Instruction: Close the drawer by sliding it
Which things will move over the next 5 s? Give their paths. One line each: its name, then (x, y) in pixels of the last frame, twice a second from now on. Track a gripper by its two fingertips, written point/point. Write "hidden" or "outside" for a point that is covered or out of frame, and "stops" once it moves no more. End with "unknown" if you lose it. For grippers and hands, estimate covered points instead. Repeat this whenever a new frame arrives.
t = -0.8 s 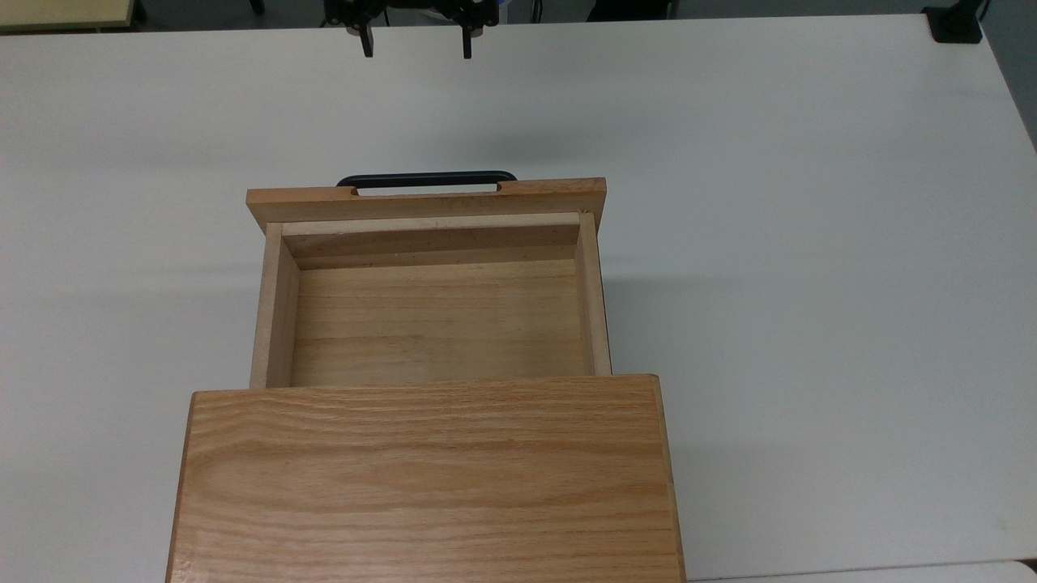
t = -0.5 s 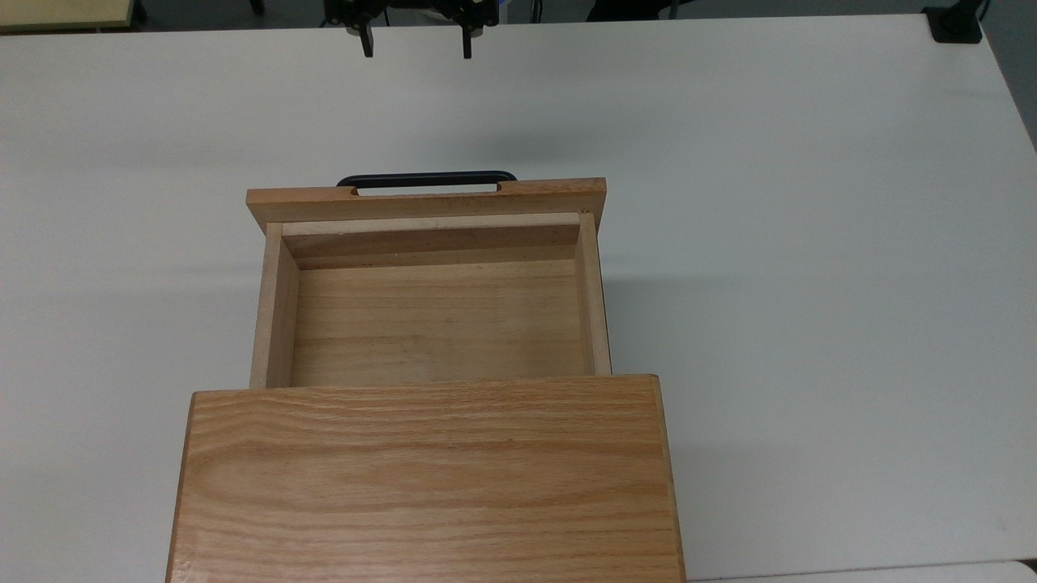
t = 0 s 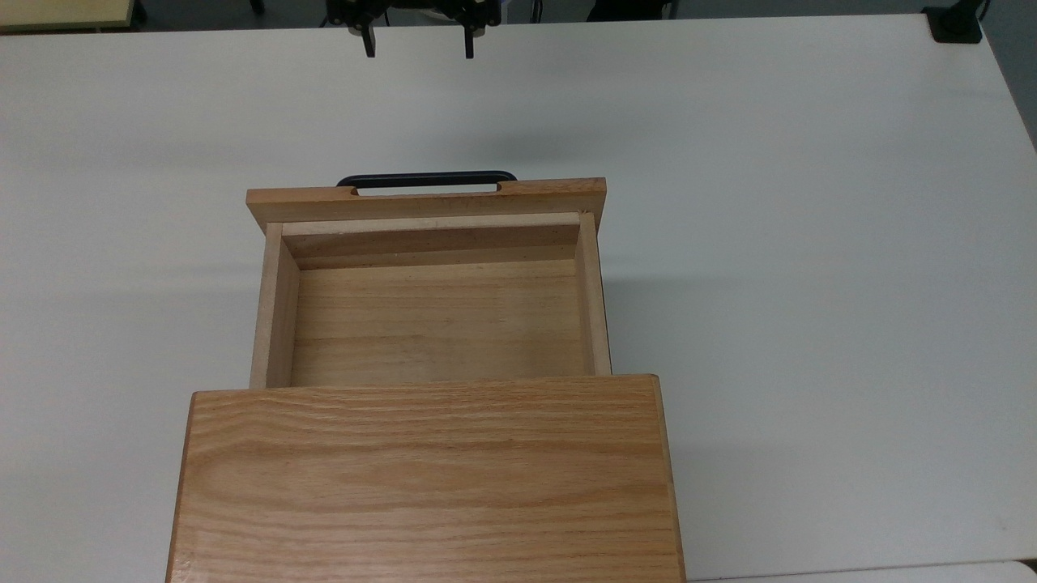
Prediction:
wooden drawer with black handle: (433, 313) (433, 313) (433, 313) (433, 313) (433, 316) (433, 361) (432, 442) (431, 505) (431, 518) stops
gripper: (379, 56)/(468, 56) (399, 63)/(452, 63) (424, 74)/(427, 74) (426, 114)/(430, 114) (429, 185)/(432, 185) (426, 237)/(429, 237) (426, 321)/(430, 321) (423, 379)/(427, 379) (423, 383)/(427, 383) (423, 343)/(426, 343) (420, 193)/(424, 193)

